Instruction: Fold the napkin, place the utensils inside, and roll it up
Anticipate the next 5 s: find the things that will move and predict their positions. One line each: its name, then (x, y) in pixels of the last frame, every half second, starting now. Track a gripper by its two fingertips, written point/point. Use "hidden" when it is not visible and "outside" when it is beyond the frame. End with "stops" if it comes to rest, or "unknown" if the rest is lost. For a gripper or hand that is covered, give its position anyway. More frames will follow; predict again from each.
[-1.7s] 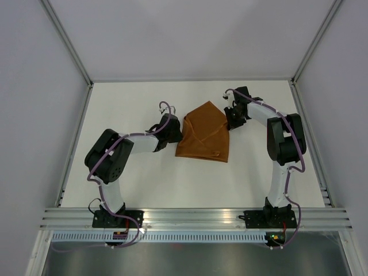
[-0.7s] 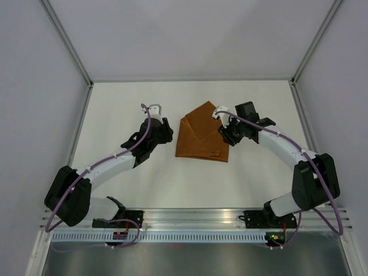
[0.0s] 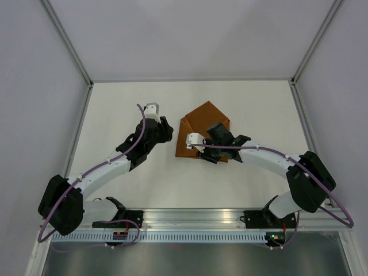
brown cloth napkin: (204, 134) (204, 134) (204, 133) (204, 133) (204, 132) (205, 133) (207, 136) (209, 140) (212, 147) (213, 148) (214, 150)
robot's left gripper: (164, 129)/(172, 129) (164, 129)/(172, 128) (164, 129)/(172, 129) (165, 130)/(173, 130) (167, 135)/(175, 135) (167, 139)/(176, 140) (176, 145)/(185, 150) (188, 150)/(195, 159) (196, 159)/(202, 171) (207, 165)/(210, 179) (210, 165)/(211, 177)
robot's right gripper: (205, 158)/(207, 150) (202, 161)/(204, 153) (202, 160)/(204, 153) (201, 157)/(202, 151) (201, 154)/(202, 152) (204, 154)/(204, 153) (206, 157)/(206, 156) (208, 163)/(208, 163) (211, 169)/(211, 169) stops

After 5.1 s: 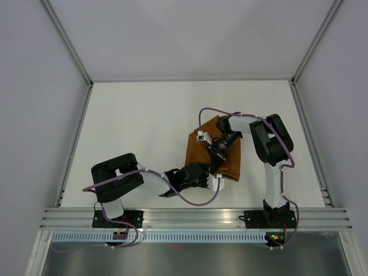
brown cloth napkin: (214, 150) (219, 150) (222, 149) (222, 147) (221, 147) (221, 146) (221, 145) (220, 145) (220, 145) (217, 144) (216, 142)
robot's left gripper: (211, 165)/(212, 176) (213, 171)/(213, 173) (217, 169)/(217, 169) (220, 170)/(220, 170) (218, 169)/(218, 169) (218, 167)/(218, 167) (218, 167)/(218, 167) (219, 167)/(219, 167) (219, 168)/(219, 168) (219, 166)/(219, 166) (218, 163)/(220, 165)
robot's right gripper: (212, 171)/(212, 171) (214, 171)/(214, 171) (217, 165)/(218, 161) (224, 153)/(226, 149) (240, 144)/(243, 140) (236, 163)/(239, 154) (227, 168)/(228, 155) (225, 169)/(226, 154) (221, 173)/(221, 159) (223, 168)/(223, 165) (221, 165)/(221, 164)

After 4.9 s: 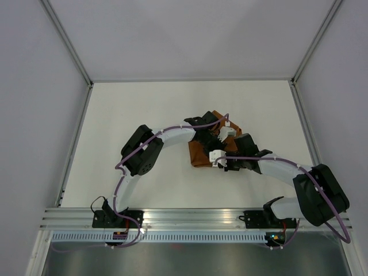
brown cloth napkin: (216, 142) (213, 143) (213, 143) (213, 143) (213, 144) (215, 144) (216, 145) (214, 147) (213, 148) (212, 151) (212, 151)
robot's left gripper: (219, 163)/(220, 165) (207, 147)/(210, 150) (190, 141)/(196, 145) (207, 149)/(213, 160) (214, 155)/(216, 167) (216, 162)/(216, 170) (218, 167)/(218, 168) (219, 168)/(219, 170) (217, 169)/(217, 170) (216, 171)/(217, 172) (216, 172)/(216, 172)
robot's right gripper: (221, 165)/(221, 164) (219, 165)/(218, 163) (217, 164)/(217, 163) (216, 164)/(216, 164) (216, 165)/(216, 164) (217, 165)/(217, 165) (219, 167)/(219, 167) (221, 163)/(222, 159) (232, 155)/(233, 148) (221, 172)/(221, 161) (217, 171)/(217, 160)

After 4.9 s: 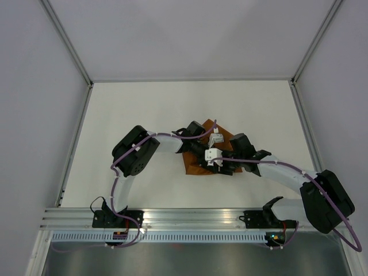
robot's left gripper: (216, 172)/(216, 172) (216, 172)/(216, 173) (215, 172)/(216, 173) (214, 168)/(215, 171) (190, 145)/(195, 148) (194, 148)/(201, 155) (211, 167)/(214, 178) (215, 168)/(217, 178) (218, 175)/(218, 175) (217, 174)/(217, 174) (217, 172)/(217, 172)
robot's right gripper: (217, 170)/(217, 159) (218, 175)/(218, 164) (217, 174)/(217, 167) (217, 173)/(217, 171) (216, 171)/(216, 170) (217, 174)/(216, 173) (218, 175)/(218, 175) (218, 175)/(218, 175) (218, 176)/(218, 174) (221, 165)/(221, 159) (224, 169)/(226, 159)

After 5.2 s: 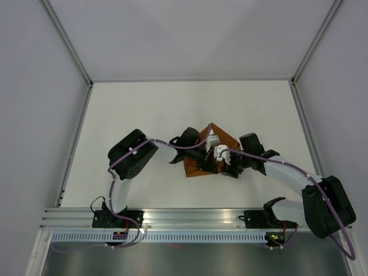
robot's left gripper: (217, 172)/(217, 172) (217, 173)/(217, 173) (217, 173)/(217, 173) (212, 166)/(214, 168) (197, 134)/(200, 137) (175, 109)/(190, 115) (187, 127)/(201, 138) (199, 154)/(209, 168) (205, 158)/(213, 174) (210, 160)/(213, 167) (212, 163)/(213, 168)
robot's right gripper: (222, 173)/(223, 162) (219, 174)/(220, 163) (219, 173)/(219, 169) (218, 171)/(218, 168) (217, 170)/(217, 167) stops

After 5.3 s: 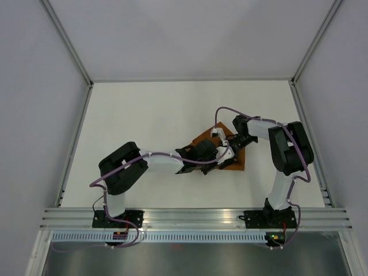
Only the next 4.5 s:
brown cloth napkin: (218, 150) (217, 152) (218, 154) (216, 155) (215, 157) (214, 157) (214, 157) (215, 155) (218, 154) (222, 155)
robot's left gripper: (214, 165)/(215, 168) (217, 168)/(217, 168) (218, 170)/(218, 170) (216, 173)/(216, 173) (216, 173)/(216, 173) (216, 173)/(216, 173) (216, 173)/(216, 173) (212, 167)/(216, 168) (200, 151)/(206, 153) (205, 152)/(214, 161)
robot's right gripper: (220, 168)/(221, 166) (223, 164)/(226, 158) (229, 162)/(234, 153) (228, 152)/(232, 142) (227, 177)/(228, 162) (224, 178)/(224, 162) (222, 173)/(222, 164) (221, 171)/(221, 167) (223, 169)/(223, 166) (225, 171)/(225, 169)

